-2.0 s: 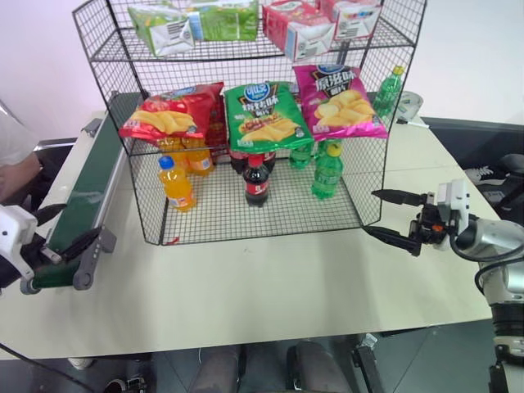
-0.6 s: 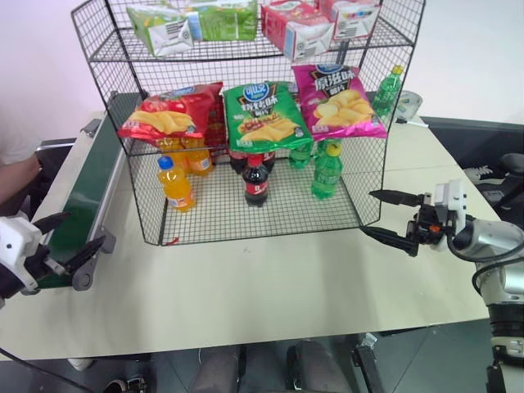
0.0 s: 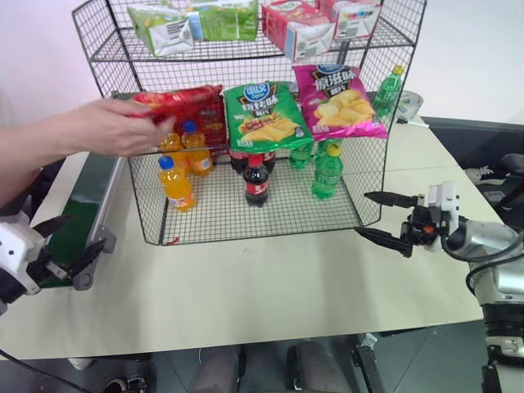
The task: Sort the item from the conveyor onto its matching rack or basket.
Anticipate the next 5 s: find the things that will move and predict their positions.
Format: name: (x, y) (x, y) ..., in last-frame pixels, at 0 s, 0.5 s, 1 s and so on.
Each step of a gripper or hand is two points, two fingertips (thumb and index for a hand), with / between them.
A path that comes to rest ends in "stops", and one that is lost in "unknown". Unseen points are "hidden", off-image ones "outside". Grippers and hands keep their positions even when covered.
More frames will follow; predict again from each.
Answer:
red chip bag: (172, 103) (12, 79) (111, 97) (105, 111) (99, 126) (93, 141) (85, 160) (75, 183) (63, 208) (53, 235) (44, 258)
left gripper: (71, 215)/(106, 238) (74, 214)/(109, 238) (77, 218)/(114, 238) (64, 220)/(105, 244) (35, 235)/(76, 249) (7, 250)/(47, 254) (2, 277)/(43, 294) (13, 275)/(43, 304) (15, 267)/(46, 295) (18, 271)/(48, 298) (24, 268)/(48, 295)
right gripper: (363, 194)/(354, 228) (336, 197)/(332, 237) (282, 214)/(287, 261) (277, 210)/(278, 254) (277, 210)/(278, 253) (278, 210)/(278, 252) (274, 214)/(277, 258) stops
human hand: (152, 108)/(174, 121) outside (106, 106)/(120, 117) (86, 116)/(91, 100) (49, 137)/(50, 126) (12, 157)/(10, 151) (14, 188)/(12, 196) stops

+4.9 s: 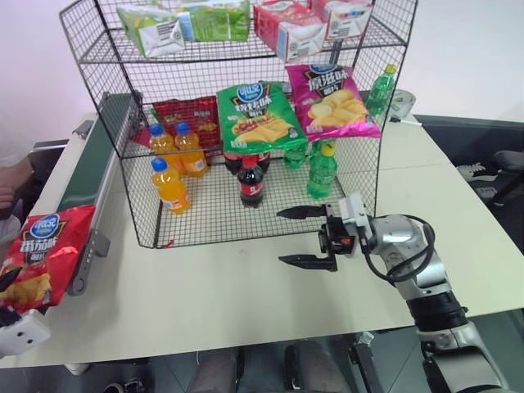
red chip bag: (44, 258) (42, 258) (47, 258) (69, 255) (95, 252) (128, 219) (155, 143) (148, 117) (136, 94) (129, 99) (138, 122)
left gripper: (22, 266)/(49, 296) (31, 276)/(42, 287) (39, 275)/(42, 278) (77, 255)/(79, 259) (115, 242)/(118, 246) (137, 208)/(140, 214) (143, 127)/(153, 138) (127, 89)/(136, 97) (110, 58)/(118, 63) (113, 78)/(119, 82) (138, 126)/(138, 130)
right gripper: (276, 214)/(278, 258) (276, 215)/(280, 261) (277, 215)/(281, 262) (280, 215)/(283, 260) (283, 214)/(286, 257) (286, 212)/(287, 255) stops

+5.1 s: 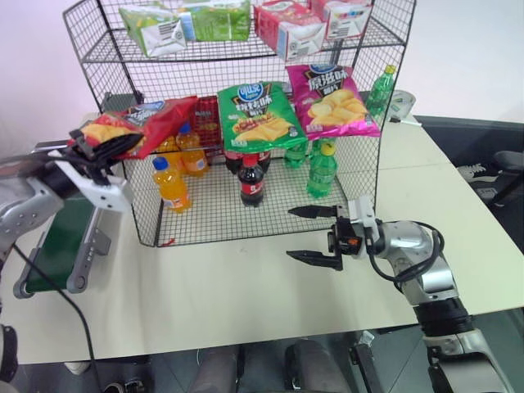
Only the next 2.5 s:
red chip bag: (139, 127) (150, 120) (154, 114) stops
left gripper: (143, 136)/(142, 140) (167, 130)/(166, 135) (173, 124)/(172, 129) (176, 124)/(179, 137) (162, 154)/(180, 191) (151, 192)/(176, 229)
right gripper: (287, 211)/(286, 252) (297, 158)/(289, 198) (299, 150)/(285, 187) (296, 156)/(284, 194) (304, 163)/(294, 201) (316, 165)/(305, 202)

